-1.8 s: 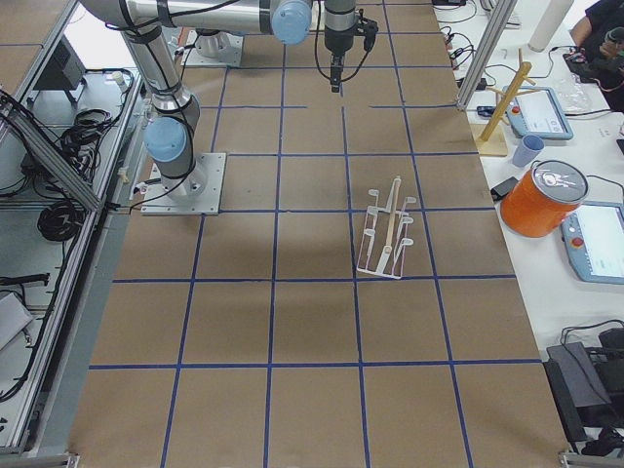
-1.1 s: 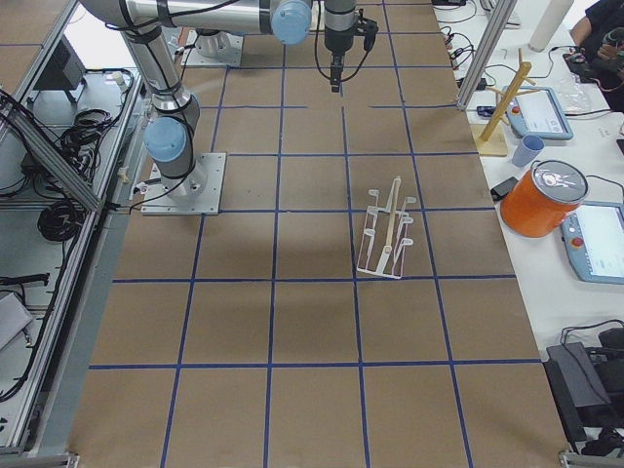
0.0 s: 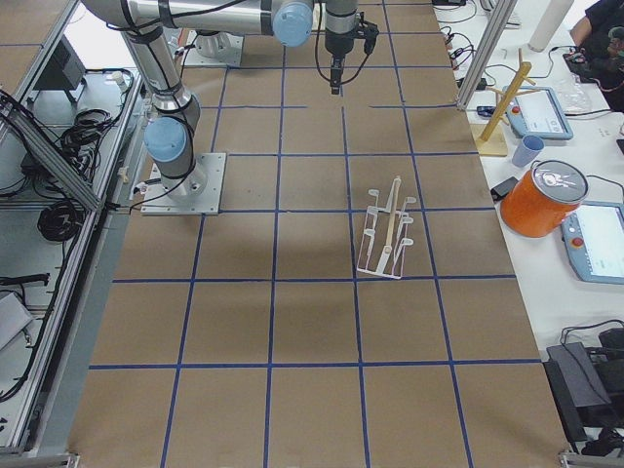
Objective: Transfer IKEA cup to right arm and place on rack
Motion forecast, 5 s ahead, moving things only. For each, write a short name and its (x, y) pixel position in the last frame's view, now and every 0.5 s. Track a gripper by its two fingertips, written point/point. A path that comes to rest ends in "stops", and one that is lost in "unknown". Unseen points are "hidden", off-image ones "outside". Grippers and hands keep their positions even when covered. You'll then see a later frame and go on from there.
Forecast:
robot's right gripper: (339, 74)/(336, 94) (343, 65)/(336, 87) (352, 41)/(335, 64) (364, 4)/(338, 23) outside/(329, 4) outside outside outside outside outside outside

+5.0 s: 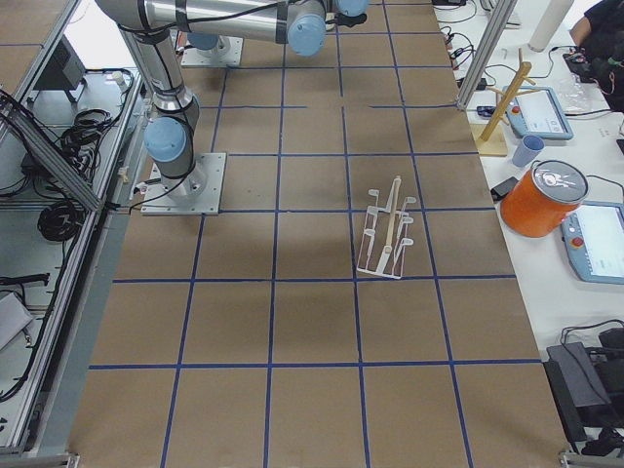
light blue cup: hidden hidden hidden hidden hidden (337, 66) (343, 83) (353, 111) (363, 139) (371, 165) (373, 173)
robot's left gripper: outside outside outside outside (337, 6)/outside (340, 9)/(339, 2) outside outside outside stops
robot's right gripper: outside outside outside outside (364, 12)/(343, 16) (355, 46)/(337, 57) (346, 84)/(334, 96) (359, 104)/(352, 115) (376, 134)/(367, 144) (384, 155)/(373, 167) (387, 163)/(375, 175)

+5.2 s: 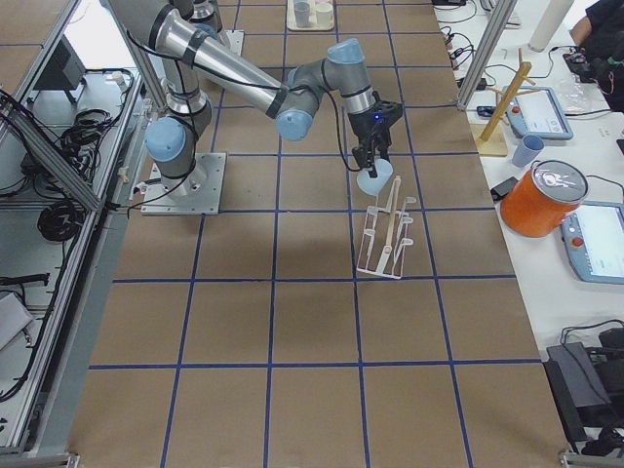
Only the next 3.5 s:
light blue cup: (374, 176) (375, 181) (375, 185) (374, 192) (372, 199) stops
robot's right gripper: (388, 166)/(376, 178) (390, 169)/(378, 180) (389, 175)/(377, 187) (390, 171)/(374, 187) (388, 157)/(371, 174) (354, 113)/(342, 131) (330, 73)/(324, 92) (319, 68)/(317, 87)

